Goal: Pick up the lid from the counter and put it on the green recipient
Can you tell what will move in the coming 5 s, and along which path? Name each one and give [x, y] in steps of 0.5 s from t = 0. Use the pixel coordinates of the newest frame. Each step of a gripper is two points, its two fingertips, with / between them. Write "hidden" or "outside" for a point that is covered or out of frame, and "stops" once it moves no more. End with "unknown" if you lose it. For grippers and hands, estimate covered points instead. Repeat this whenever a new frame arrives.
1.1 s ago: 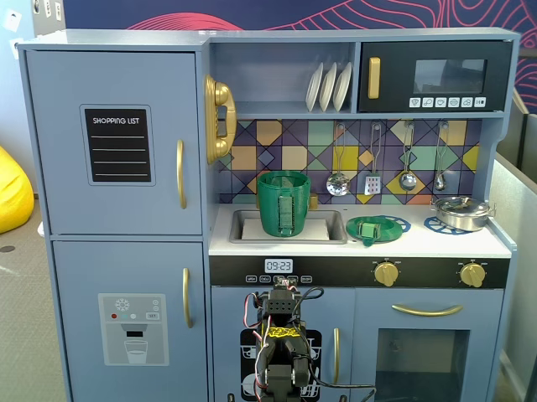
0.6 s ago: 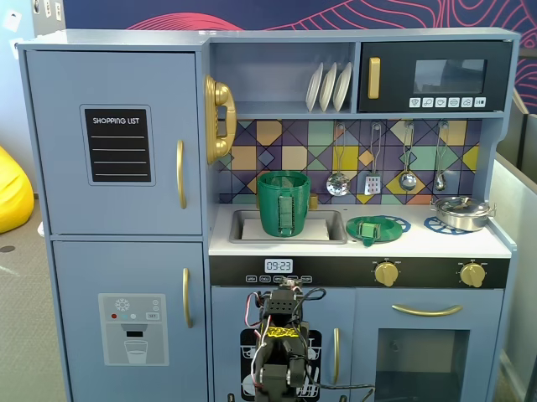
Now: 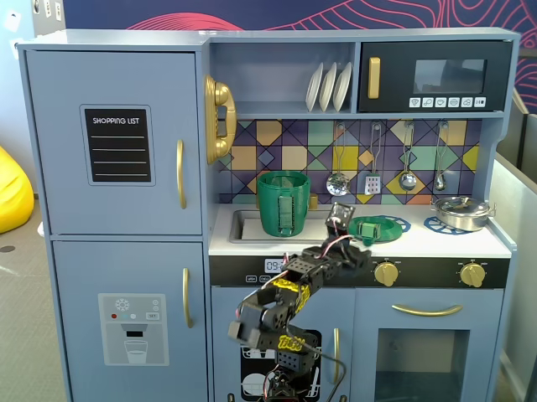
green plastic lid: [374, 229] [374, 229] [374, 229] [372, 207] [325, 165] [285, 159] [283, 169] [285, 175] stops
black robot gripper: [349, 250]/[368, 255] [357, 234]/[379, 237] [361, 230]/[378, 233] [360, 207]/[376, 211] [313, 168]/[329, 170] [279, 160]/[295, 160] [277, 169]/[293, 168] [280, 175]/[296, 175] [278, 179]/[296, 179] [275, 179]/[295, 180] [272, 180]/[295, 181]

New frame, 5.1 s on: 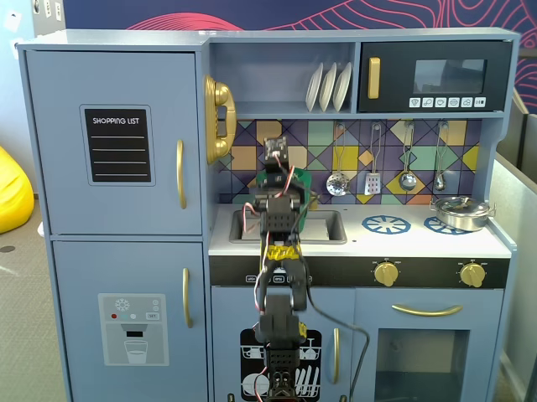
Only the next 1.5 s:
black robot gripper: [272, 180]/[294, 181] [277, 223]/[294, 223] [282, 265]/[293, 265] [284, 291]/[292, 291]

